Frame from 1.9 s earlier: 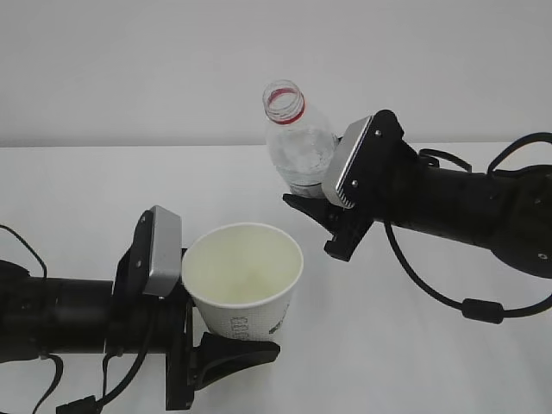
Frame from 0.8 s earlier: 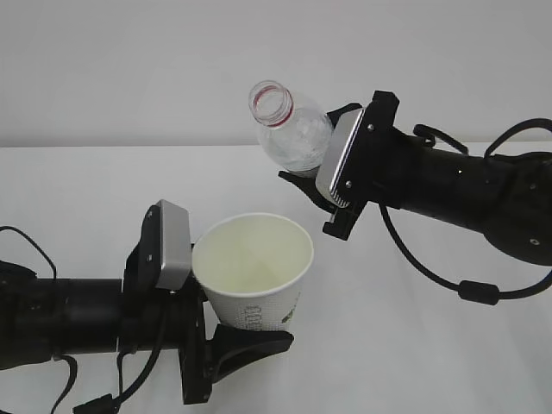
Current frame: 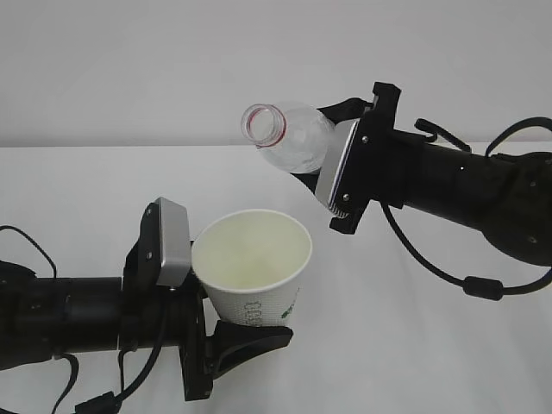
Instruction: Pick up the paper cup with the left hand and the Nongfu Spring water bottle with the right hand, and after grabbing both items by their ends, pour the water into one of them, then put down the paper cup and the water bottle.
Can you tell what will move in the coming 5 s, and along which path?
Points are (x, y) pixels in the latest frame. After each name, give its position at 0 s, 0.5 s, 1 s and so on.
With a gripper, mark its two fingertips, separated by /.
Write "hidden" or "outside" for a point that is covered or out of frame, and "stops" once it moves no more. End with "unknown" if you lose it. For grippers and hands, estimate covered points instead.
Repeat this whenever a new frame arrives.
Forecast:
white paper cup: (252, 267) (250, 257) (246, 247) (243, 237) (240, 231) (239, 229) (239, 230) (240, 232) stops
clear water bottle with red label: (307, 140) (310, 136) (313, 128) (317, 120) (319, 111) (320, 105) (320, 103) (318, 101) (317, 99) stops
robot's left gripper: (268, 282)/(282, 327) (264, 272)/(280, 315) (258, 258)/(276, 297) (253, 250)/(273, 286) (253, 250)/(273, 285) (251, 248)/(272, 282) (251, 248)/(272, 282) (251, 248)/(272, 282) (253, 251)/(273, 286) stops
robot's right gripper: (295, 166)/(310, 120) (301, 159)/(315, 113) (304, 145)/(321, 99) (311, 137)/(327, 90) (316, 131)/(332, 84) (318, 117)/(334, 70) (320, 112)/(335, 65) (320, 105)/(335, 57) (321, 100)/(335, 52) stops

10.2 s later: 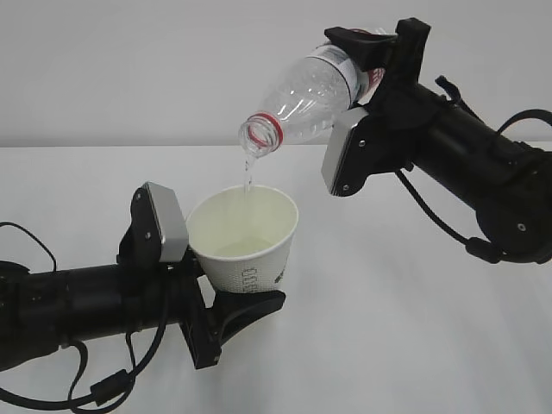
clear water bottle with red label: (317, 91) (317, 90) (317, 89) (313, 89) (309, 90) stops
robot's right gripper: (323, 87)/(336, 38) (323, 85)/(336, 37) (323, 85)/(337, 36) (323, 85)/(337, 36) (310, 88)/(322, 39) (311, 87)/(324, 38) (314, 85)/(326, 37) (314, 85)/(326, 37) stops

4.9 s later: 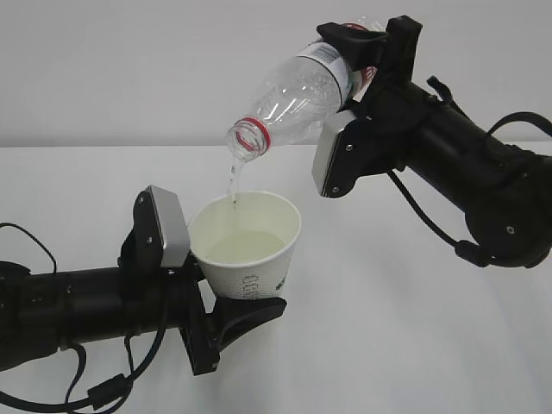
clear water bottle with red label: (308, 90) (308, 90) (309, 90) (309, 90) (309, 90) (309, 90) (309, 90) (312, 84) (324, 74) (338, 64) (355, 56)
robot's right gripper: (318, 83)/(329, 35) (318, 83)/(330, 34) (318, 83)/(330, 34) (318, 82)/(330, 34) (318, 82)/(329, 34) (319, 82)/(330, 34) (319, 82)/(330, 34) (321, 81)/(334, 32) (320, 81)/(337, 32) (326, 77)/(349, 28) (343, 69)/(376, 25)

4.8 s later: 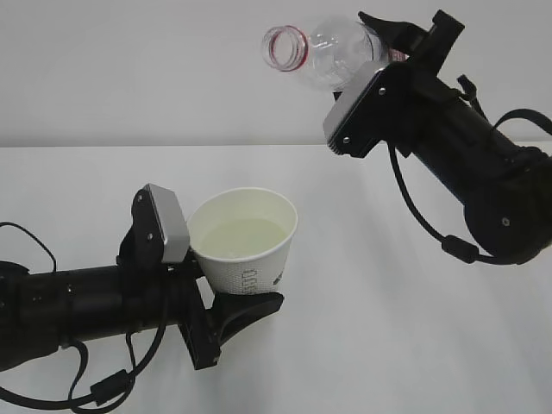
white paper cup: (242, 241) (241, 238) (240, 235) (240, 235) (240, 235) (240, 234) (240, 234) stops
clear water bottle with red label: (347, 57) (373, 55) (400, 53) (398, 65) (396, 76) (397, 85) (405, 90) (421, 85) (465, 77) (497, 76) (509, 114)
robot's left gripper: (253, 257)/(272, 293) (253, 257)/(272, 293) (250, 252)/(271, 287) (250, 252)/(270, 286) (250, 252)/(270, 286) (250, 252)/(270, 286) (250, 251)/(270, 286) (249, 251)/(270, 285) (248, 249)/(269, 283) stops
robot's right gripper: (338, 71)/(368, 25) (357, 63)/(399, 26) (364, 59)/(410, 30) (363, 77)/(408, 56) (356, 102)/(398, 85) (364, 107)/(406, 95) (367, 116)/(409, 106) (380, 113)/(422, 105) (448, 101)/(492, 95) (459, 102)/(503, 97) (463, 141)/(506, 137)

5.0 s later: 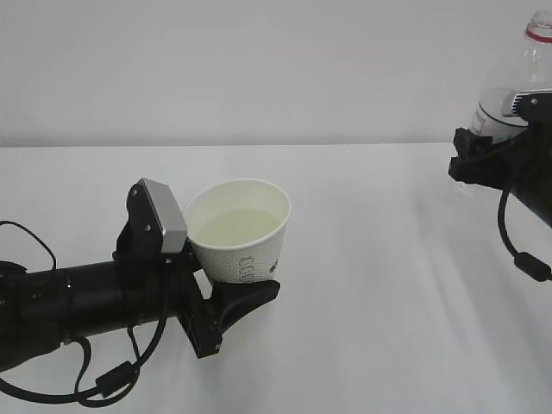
white paper cup: (237, 230) (238, 231) (239, 233) (239, 233) (239, 233) (239, 233) (239, 233) (239, 232) (238, 232) (233, 225) (226, 214)
clear water bottle with red label: (509, 114) (520, 144) (510, 161) (504, 172) (499, 179) stops
robot's right gripper: (463, 141)/(506, 137) (473, 167)/(518, 164) (467, 184)/(511, 182) (461, 204)/(503, 201) (461, 203)/(502, 200) (444, 205)/(497, 199) (456, 199)/(511, 195) (473, 199)/(531, 195) (494, 205)/outside (489, 208)/(549, 201) (488, 219)/(548, 212)

